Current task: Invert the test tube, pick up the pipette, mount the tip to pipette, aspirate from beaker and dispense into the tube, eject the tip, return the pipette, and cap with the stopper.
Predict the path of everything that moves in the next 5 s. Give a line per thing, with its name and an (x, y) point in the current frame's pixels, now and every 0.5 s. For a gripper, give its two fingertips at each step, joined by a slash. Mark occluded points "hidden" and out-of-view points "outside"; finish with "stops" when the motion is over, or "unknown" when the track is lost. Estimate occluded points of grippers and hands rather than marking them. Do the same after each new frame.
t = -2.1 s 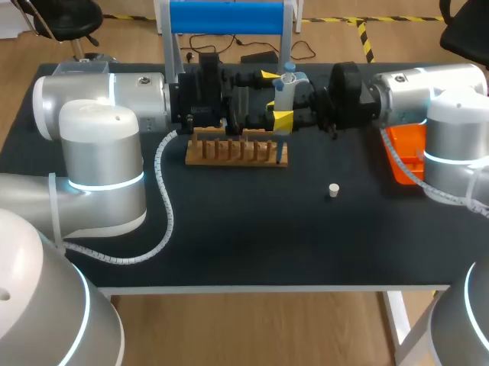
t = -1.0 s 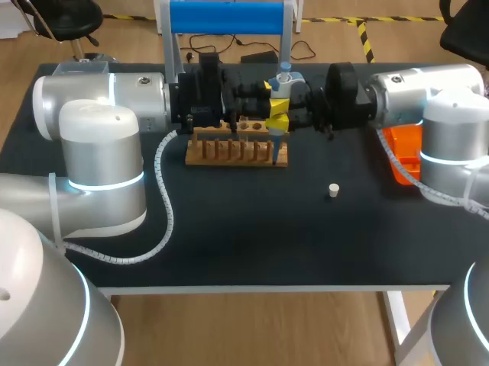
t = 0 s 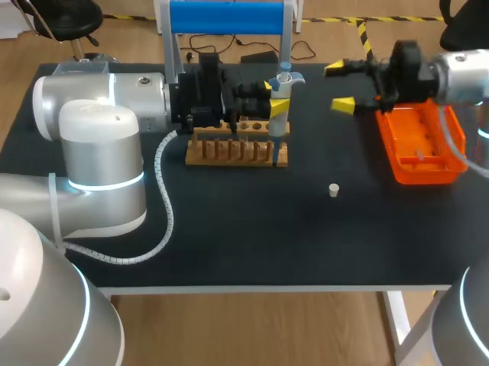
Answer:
white and blue pipette: (280, 108) (280, 108) (280, 108) (280, 108) (276, 105) (268, 102) (231, 86) (179, 74) (157, 59) (171, 47) (180, 38)
robot's left gripper: (286, 92)/(289, 101) (286, 92)/(289, 101) (286, 92)/(289, 101) (286, 92)/(289, 101) (286, 92)/(289, 101) (282, 91)/(285, 99) (236, 71)/(240, 79) (180, 55)/(184, 63) (159, 40)/(165, 45) (171, 32)/(178, 36) (183, 23)/(192, 26)
robot's right gripper: (330, 101)/(324, 72) (315, 64)/(316, 37) (282, 47)/(288, 22) (274, 43)/(280, 19) stops

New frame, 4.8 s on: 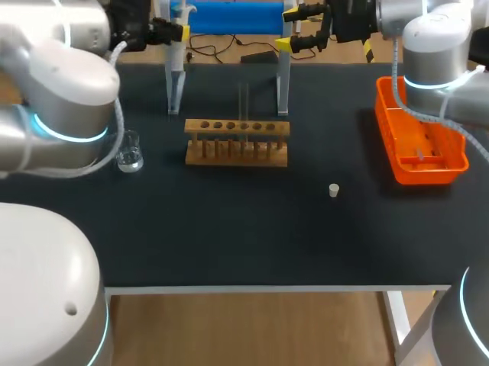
white and blue pipette: (179, 40) (181, 36) (184, 32) (185, 29) (186, 26) hidden hidden hidden hidden hidden hidden
robot's left gripper: (179, 25)/(187, 29) (186, 21)/(195, 23) (184, 15)/(193, 17) (178, 12)/(187, 14) (178, 13)/(188, 14) (178, 10)/(188, 11) (180, 11)/(190, 13) (182, 14)/(191, 16) (182, 17)/(192, 18) (174, 17)/(202, 22) (173, 10)/(207, 16)

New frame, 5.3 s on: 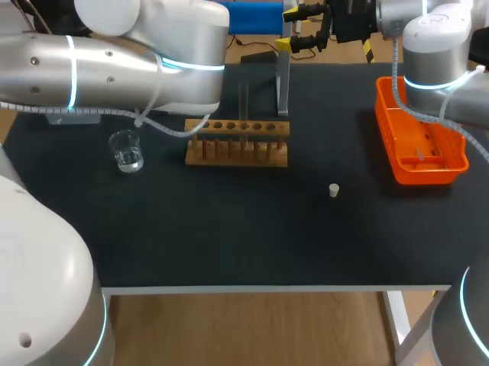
robot's left gripper: (171, 3)/(206, 9) outside/(214, 10) (199, 20)/(222, 43) (193, 49)/(204, 75) (213, 67)/(217, 90) (228, 74)/(232, 96) (242, 85)/(251, 106) (251, 89)/(261, 111) (255, 90)/(262, 111) (253, 92)/(260, 113) (249, 93)/(257, 114)

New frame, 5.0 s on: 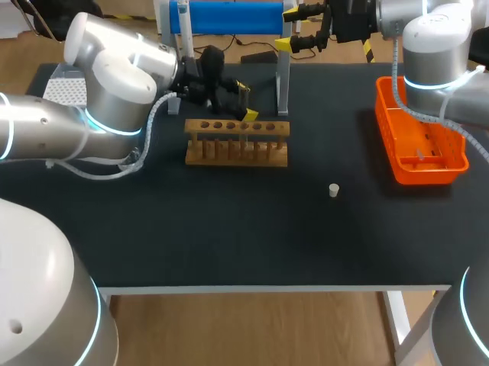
robot's right gripper: (274, 43)/(280, 19) (274, 43)/(280, 19) (274, 43)/(280, 19) (276, 43)/(282, 19) (318, 59)/(328, 34) (342, 88)/(357, 60) (345, 97)/(360, 70) (358, 142)/(369, 114) (349, 176)/(358, 148) (343, 188)/(351, 160) (343, 188)/(351, 159)

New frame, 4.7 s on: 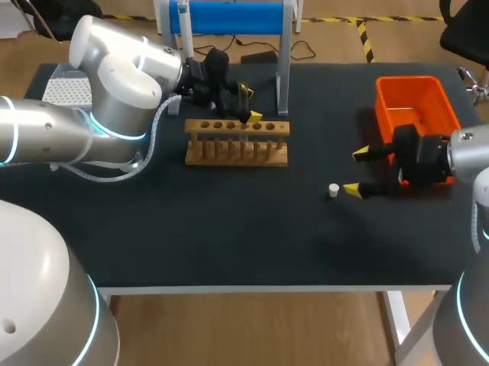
robot's right gripper: (343, 188)/(351, 159) (344, 190)/(352, 161) (339, 198)/(348, 170) (334, 199)/(345, 174) (332, 200)/(342, 178) (328, 201)/(337, 181) (327, 198)/(334, 182) stops

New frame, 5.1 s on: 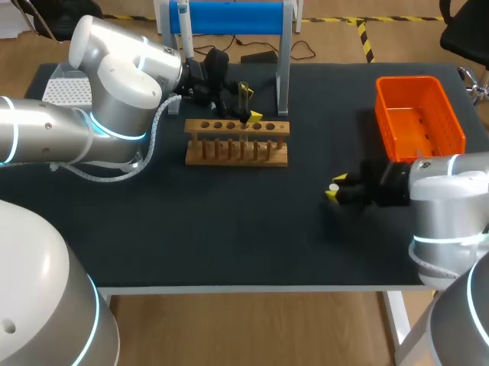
small white stopper: (334, 190) (332, 183) (330, 159) (325, 133) (316, 112) (315, 111) (286, 93) (256, 78) (252, 77) (247, 76) (246, 75)
robot's right gripper: (325, 194)/(331, 184) (325, 187)/(328, 182) (324, 167)/(326, 162) (318, 130)/(319, 124) (310, 114)/(312, 108) (310, 113)/(312, 107) (279, 95)/(279, 89) (250, 80)/(251, 75) (245, 76)/(245, 71) (242, 80)/(243, 75) (241, 82)/(242, 77)

